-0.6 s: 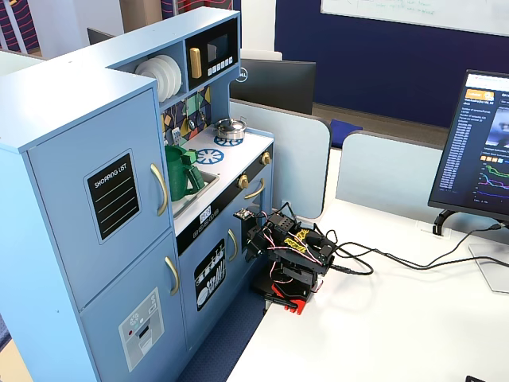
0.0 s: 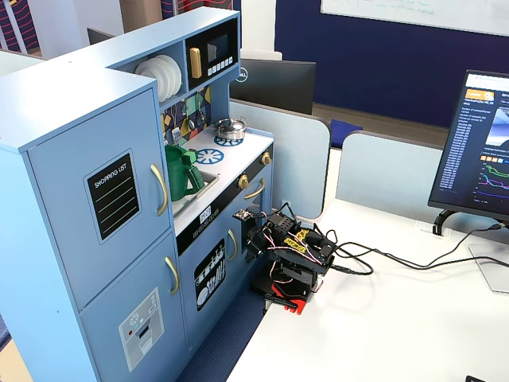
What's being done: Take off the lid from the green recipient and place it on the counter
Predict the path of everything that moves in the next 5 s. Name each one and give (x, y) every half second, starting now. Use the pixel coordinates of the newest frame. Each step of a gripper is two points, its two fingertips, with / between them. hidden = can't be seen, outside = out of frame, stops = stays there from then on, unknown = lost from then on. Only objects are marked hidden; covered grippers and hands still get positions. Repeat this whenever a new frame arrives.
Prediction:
green lid: (175, 154) (175, 154) (175, 154) (175, 154) (175, 154) (175, 154) (175, 152) (179, 145) (193, 149) (206, 154) (217, 158)
black robot gripper: (247, 262)/(250, 259) (226, 229)/(234, 221) (206, 196)/(218, 184) (189, 169)/(204, 153) (181, 166)/(196, 151) (177, 163)/(189, 150) (182, 158)/(189, 152) (184, 152)/(192, 147) (199, 156)/(207, 151) (213, 160)/(221, 156) (224, 164)/(233, 160)

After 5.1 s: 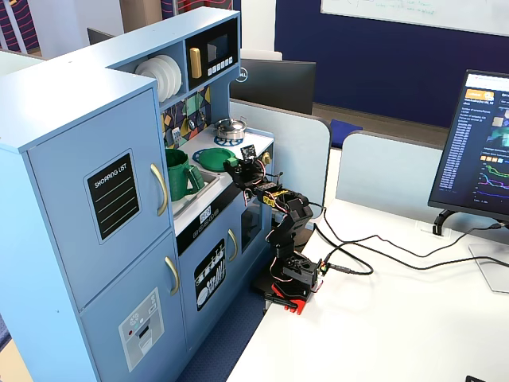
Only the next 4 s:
black robot gripper: (224, 165)/(233, 161) (219, 170)/(233, 162) (213, 175)/(234, 164) (221, 177)/(239, 168) (237, 212)/(245, 204) (243, 258)/(247, 254) (245, 265)/(249, 262) stops

